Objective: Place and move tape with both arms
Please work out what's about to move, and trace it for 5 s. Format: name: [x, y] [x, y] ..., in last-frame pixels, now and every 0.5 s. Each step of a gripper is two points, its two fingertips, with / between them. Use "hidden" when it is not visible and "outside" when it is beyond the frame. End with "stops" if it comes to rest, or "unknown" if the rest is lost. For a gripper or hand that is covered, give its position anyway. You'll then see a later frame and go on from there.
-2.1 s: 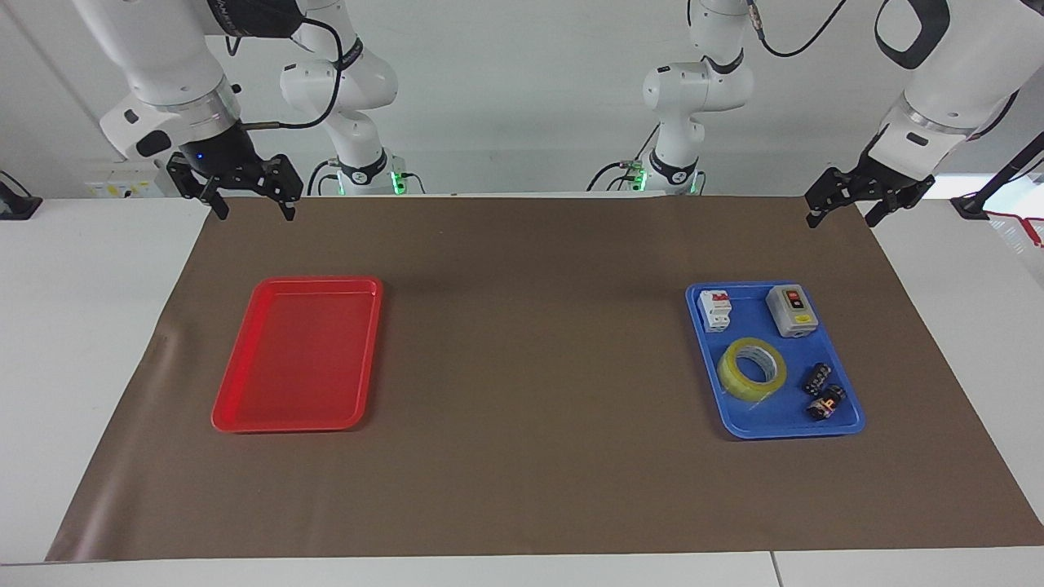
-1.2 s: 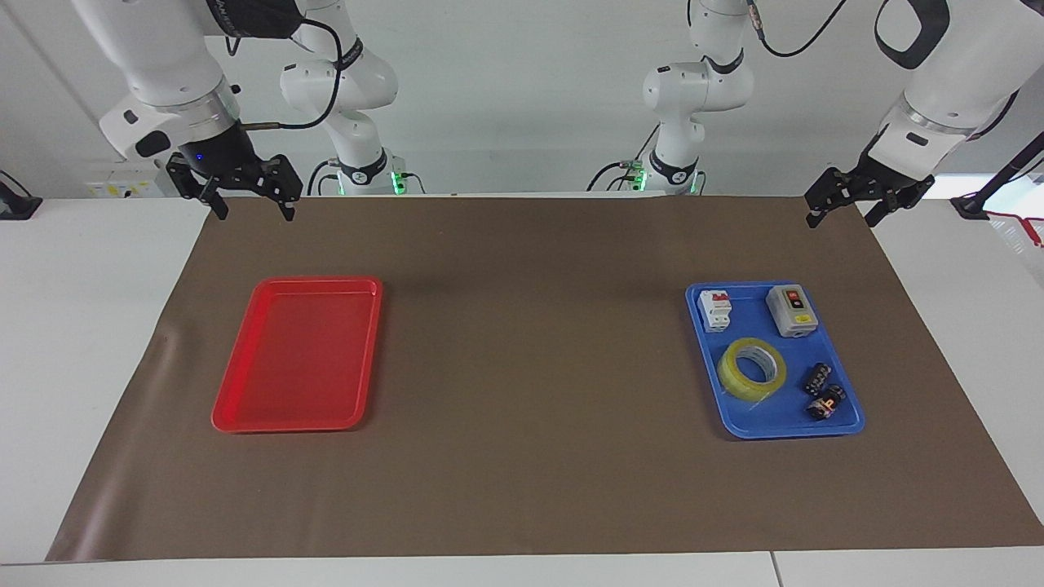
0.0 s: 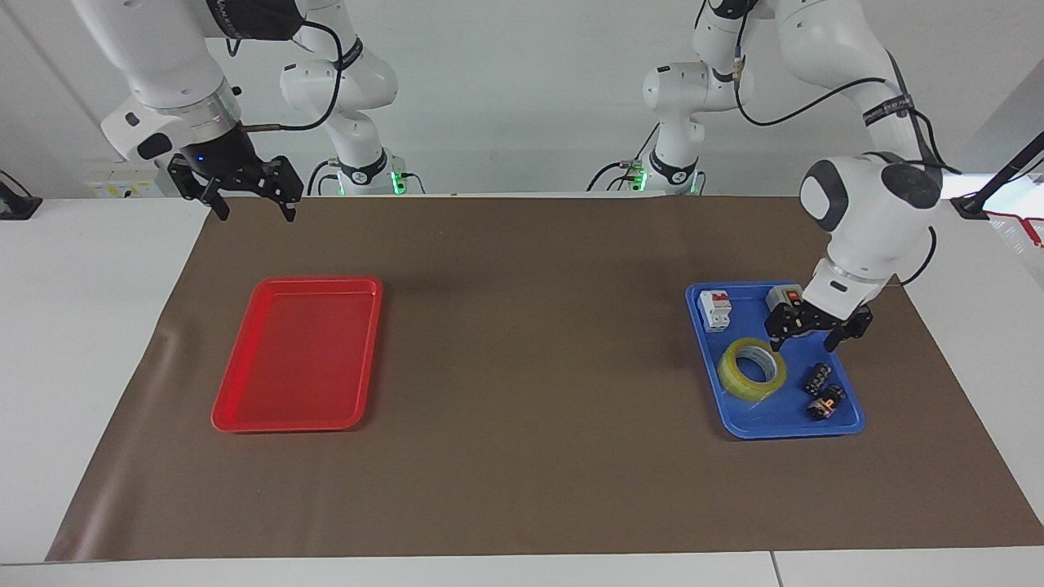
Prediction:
yellow tape roll: [752, 369] [752, 369] [752, 369] [752, 366] [749, 341] [630, 339] [570, 346] [558, 344] stops
robot's left gripper: [781, 347]/[831, 346] [765, 369]/[812, 368] [764, 370]/[795, 370] [777, 368]/[787, 368] [772, 341]/[782, 341] [648, 338]/[658, 336] [589, 344]/[598, 342] [576, 343]/[585, 341] [568, 343]/[608, 334] [659, 323]/[706, 312] [749, 293]/[796, 284]
robot's right gripper: [227, 214]/[288, 216] [228, 215]/[289, 216] [228, 215]/[289, 216] [228, 215]/[289, 216] [228, 215]/[289, 216] [228, 215]/[289, 216] [228, 215]/[289, 216] [228, 215]/[289, 216] [228, 215]/[290, 216] [283, 230]/[343, 226] [441, 308]/[493, 302]

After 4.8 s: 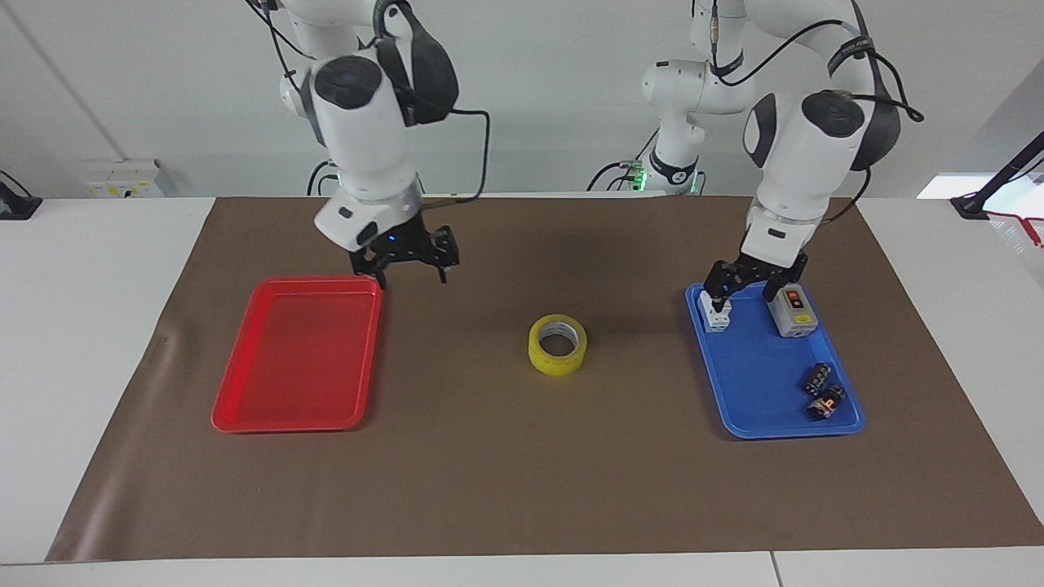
yellow tape roll: [558, 344] [558, 344] [558, 344] [558, 344] [556, 342] [549, 334] [455, 328] [352, 331] [314, 336] stops
robot's left gripper: [723, 307]/[770, 297] [775, 273]/[825, 265] [802, 251]/[851, 245] [798, 245]/[848, 239] [797, 240]/[847, 235] stops
robot's right gripper: [387, 285]/[442, 280] [496, 325]/[544, 318] [513, 348]/[557, 339] [510, 351]/[552, 340] [526, 350]/[543, 346] [525, 347]/[536, 344] [438, 341]/[451, 339] [306, 345]/[319, 342] [277, 352]/[289, 348] stops

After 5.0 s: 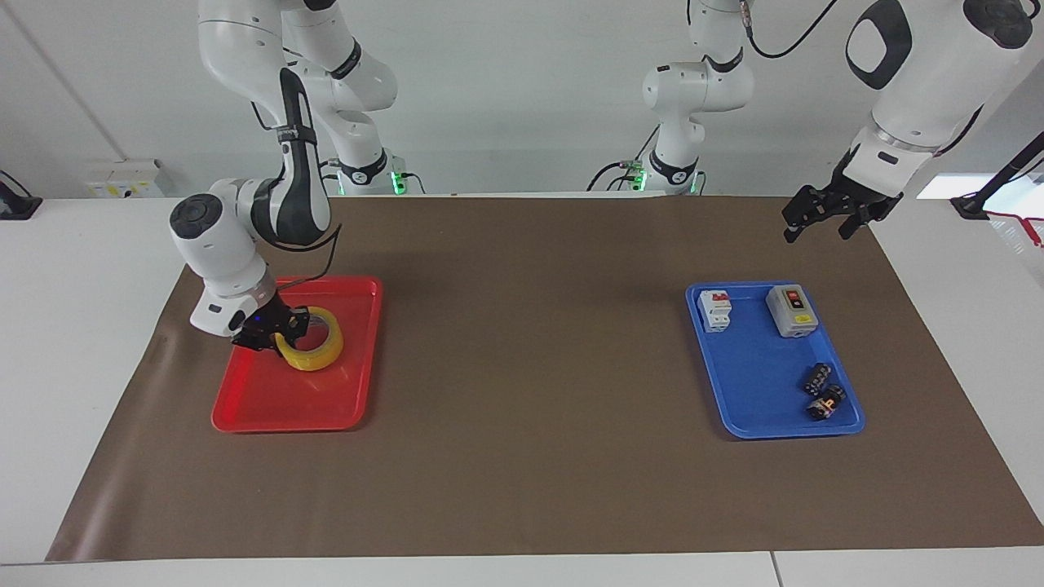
robot's right gripper: [282, 354]/[293, 350] [277, 355]/[298, 348] [252, 351]/[303, 335] [258, 319]/[313, 316] [215, 236]/[273, 242] [215, 218]/[272, 226] [224, 210]/[284, 215] stops

